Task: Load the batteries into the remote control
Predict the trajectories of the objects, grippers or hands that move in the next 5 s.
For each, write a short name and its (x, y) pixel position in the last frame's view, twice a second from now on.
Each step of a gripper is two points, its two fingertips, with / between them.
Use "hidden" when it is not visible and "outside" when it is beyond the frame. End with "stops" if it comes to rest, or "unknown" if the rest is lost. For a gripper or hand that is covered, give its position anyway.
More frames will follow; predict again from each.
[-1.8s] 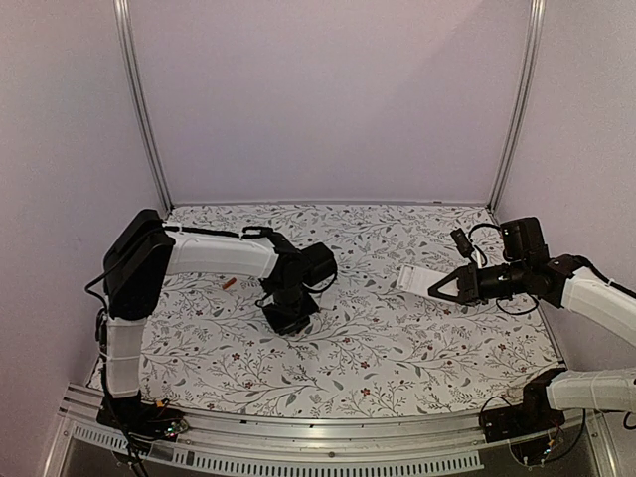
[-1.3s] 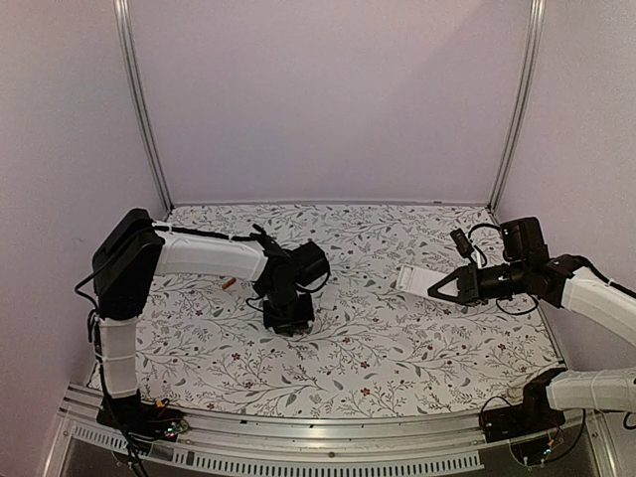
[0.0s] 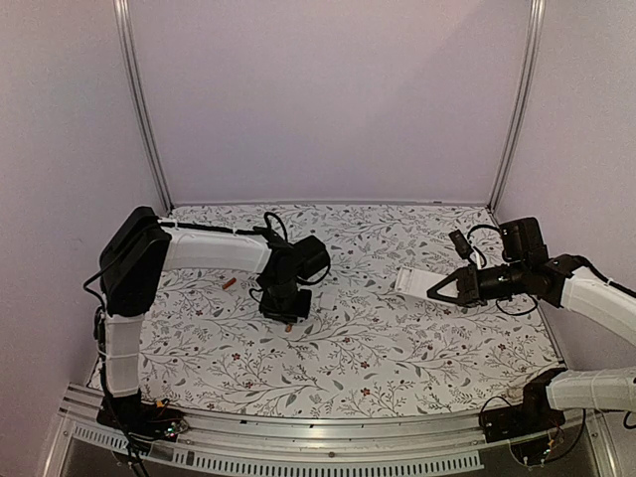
white remote control: (431, 286) (419, 288) (406, 289) (396, 290) (395, 287) (395, 284) (395, 283) (395, 280) stops
orange battery: (289, 325) (319, 305) (348, 285) (372, 270) stops
robot's left gripper: (288, 321)/(291, 321) (314, 248)/(316, 248) (367, 258)/(369, 259) (372, 267)/(374, 268) (369, 268)/(371, 270) (367, 268)/(370, 271) (362, 265)/(372, 272) (338, 246)/(370, 253) (340, 270)/(366, 252) (350, 274)/(372, 255) (357, 267)/(376, 248)
robot's right gripper: (430, 294)/(432, 295) (416, 299)/(418, 301) (400, 302)/(401, 304) (397, 297)/(398, 299) (397, 295)/(398, 297) (396, 292)/(397, 294) (396, 291)/(397, 293) (396, 289)/(397, 291) (396, 280)/(398, 281) (396, 282)/(398, 283) (397, 286)/(399, 287)

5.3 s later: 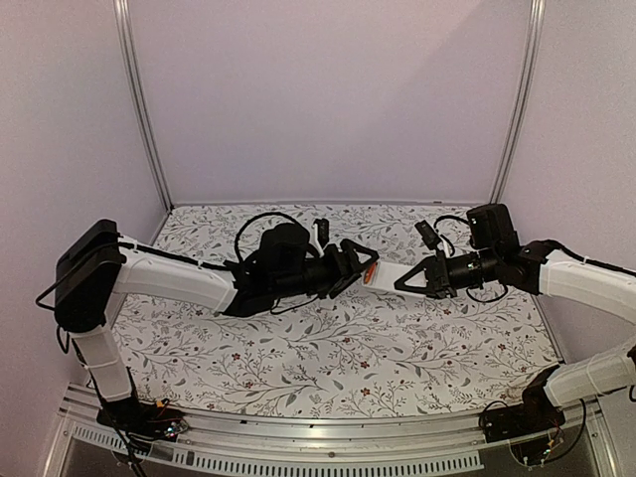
white remote control: (396, 278) (396, 275) (395, 270) (395, 267) (396, 264) (396, 261) (397, 261) (397, 259) (400, 256) (400, 260) (400, 266)
orange battery: (370, 272) (369, 270) (366, 264) (366, 260) (366, 256) (366, 252) (366, 252) (367, 250) (370, 248) (370, 251) (368, 257)
robot's left gripper: (359, 273)/(377, 255) (363, 270)/(375, 256) (367, 260)/(375, 249) (370, 250)/(375, 241) (371, 248)/(377, 241) (376, 245)/(379, 239) (378, 245)/(380, 239) (379, 246)/(381, 239) (378, 247)/(379, 239) (369, 243)/(377, 232) (346, 210)/(368, 212)
robot's right gripper: (397, 286)/(399, 288) (397, 284)/(399, 285) (396, 279)/(397, 281) (397, 271)/(398, 274) (397, 271)/(398, 274) (400, 269)/(401, 271) (402, 267)/(403, 270) (404, 265)/(403, 268) (404, 262)/(404, 266) (406, 257)/(405, 260) (405, 267)/(404, 269)

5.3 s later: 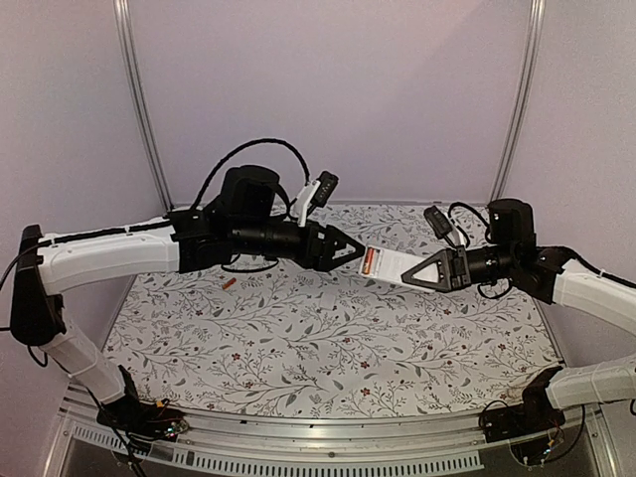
white remote control: (399, 269) (399, 270) (398, 272) (396, 273) (394, 277) (392, 281) (391, 281) (390, 281) (391, 279) (405, 269) (418, 263)
orange battery: (368, 260) (368, 262) (368, 264) (366, 267) (363, 272) (362, 277) (361, 277) (360, 276) (361, 274) (376, 261) (389, 252)
orange battery: (229, 283) (229, 283) (229, 283) (229, 283) (229, 283) (229, 283) (229, 283) (229, 283) (243, 288) (277, 318) (299, 342)
robot's left gripper: (345, 244)/(363, 251) (355, 266)/(368, 271) (359, 265)/(369, 269) (350, 268)/(370, 274) (242, 229)/(268, 229) (213, 255)/(232, 260) (220, 266)/(235, 271) (224, 276)/(235, 280) (235, 285)/(236, 286) (285, 312)/(286, 314) (305, 346)/(305, 348)
robot's right gripper: (404, 278)/(404, 279) (403, 283)/(403, 284) (403, 282)/(403, 282) (401, 284)/(402, 284) (399, 286)/(400, 286) (396, 291)/(397, 292) (395, 290)/(396, 292) (394, 290)/(395, 291) (395, 288)/(396, 289) (406, 285)/(406, 286) (423, 269)/(423, 271)

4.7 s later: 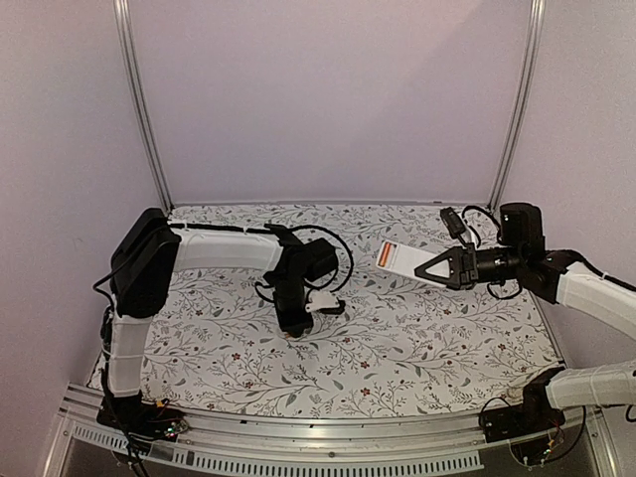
white remote control: (414, 263) (420, 262) (422, 263) (422, 264) (423, 267) (424, 278) (425, 285) (424, 289) (422, 291) (422, 293) (409, 302)
orange battery: (385, 253) (391, 252) (392, 253) (393, 254) (394, 258) (396, 270) (396, 277) (396, 282) (394, 285) (393, 287) (380, 296)
orange battery: (294, 335) (301, 344) (302, 342) (303, 340) (303, 340) (303, 340) (303, 340) (303, 340) (302, 340) (295, 343) (297, 315)
robot's left gripper: (296, 333)/(296, 335) (305, 345)/(305, 349) (306, 307)/(306, 332) (256, 210)/(294, 241) (266, 282)/(308, 270) (292, 335)/(314, 324) (294, 342)/(313, 333) (293, 341)/(310, 332) (295, 343)/(309, 336) (296, 343)/(300, 341) (292, 320)/(294, 319)
robot's right gripper: (417, 273)/(418, 274) (424, 271)/(424, 273) (423, 272)/(424, 274) (425, 272)/(425, 273) (425, 274)/(426, 276) (426, 285)/(427, 286) (426, 292)/(428, 293) (426, 296)/(428, 298) (424, 298)/(426, 300) (423, 299)/(425, 300) (412, 309)/(413, 311)

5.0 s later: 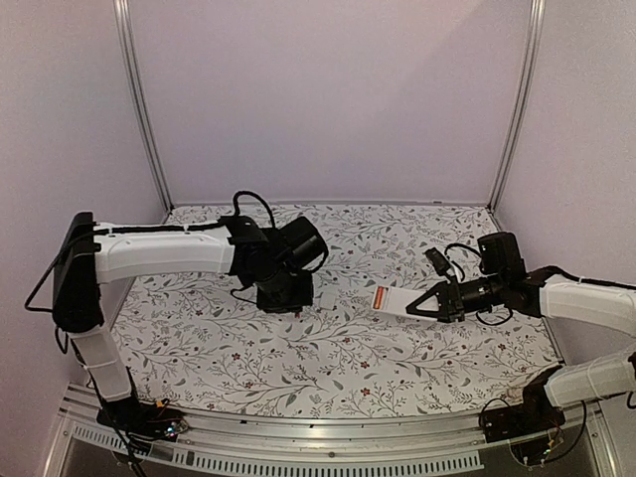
white remote control: (407, 303) (387, 299) (376, 301) (373, 303) (371, 305) (368, 308) (366, 309) stops
orange battery: (379, 297) (358, 293) (347, 295) (344, 297) (342, 299) hidden hidden hidden hidden hidden (334, 301)
orange battery: (297, 311) (328, 291) (344, 297) (340, 300) stops
robot's left gripper: (296, 308)/(299, 308) (329, 288)/(331, 288) (345, 296)/(348, 296) (341, 302)/(343, 302) (341, 301)/(343, 301) (337, 304)/(340, 304) (336, 306)/(339, 306) (334, 306)/(340, 307) (336, 307)/(340, 308) (337, 306)/(346, 307) (338, 294)/(349, 295)
robot's right gripper: (409, 310)/(411, 312) (389, 307)/(390, 309) (378, 308)/(378, 310) (374, 310)/(374, 312) (372, 310)/(373, 313) (369, 314)/(369, 317) stops

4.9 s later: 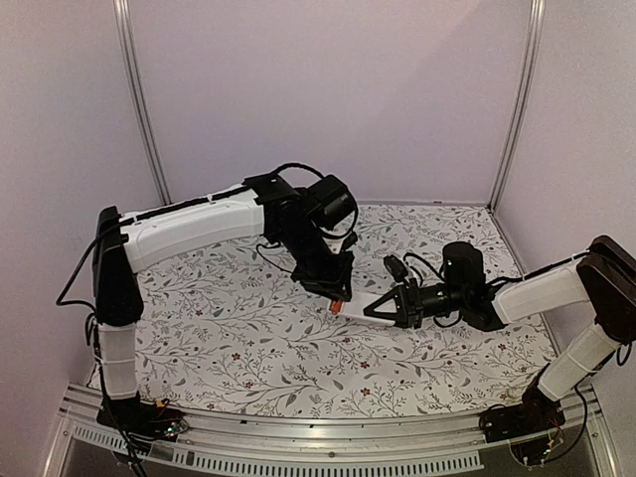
orange battery: (334, 301) (333, 300) (332, 300) (332, 299) (332, 301) (331, 301) (329, 301) (328, 302) (331, 306) (335, 313) (334, 318)
orange battery: (339, 302) (338, 301) (337, 302) (336, 301) (336, 302) (335, 302) (334, 302) (334, 303) (337, 307) (340, 313) (340, 318)
robot's left gripper: (338, 298)/(349, 299) (320, 275)/(331, 275) (306, 267)/(317, 276) (330, 294)/(331, 303) (329, 305)/(329, 311) (331, 309)/(331, 317) (330, 306)/(330, 312) (326, 289)/(325, 324) (323, 261)/(330, 302) (333, 282)/(339, 312) (338, 303)/(339, 333)
robot's right gripper: (366, 313)/(367, 316) (365, 313)/(366, 315) (366, 313)/(366, 316) (365, 310)/(365, 313) (366, 312)/(366, 315) (366, 312)/(365, 315) (365, 312)/(365, 315) (365, 314)/(364, 317) (370, 319)/(369, 321) (374, 321)/(374, 323) (373, 326)/(373, 328)

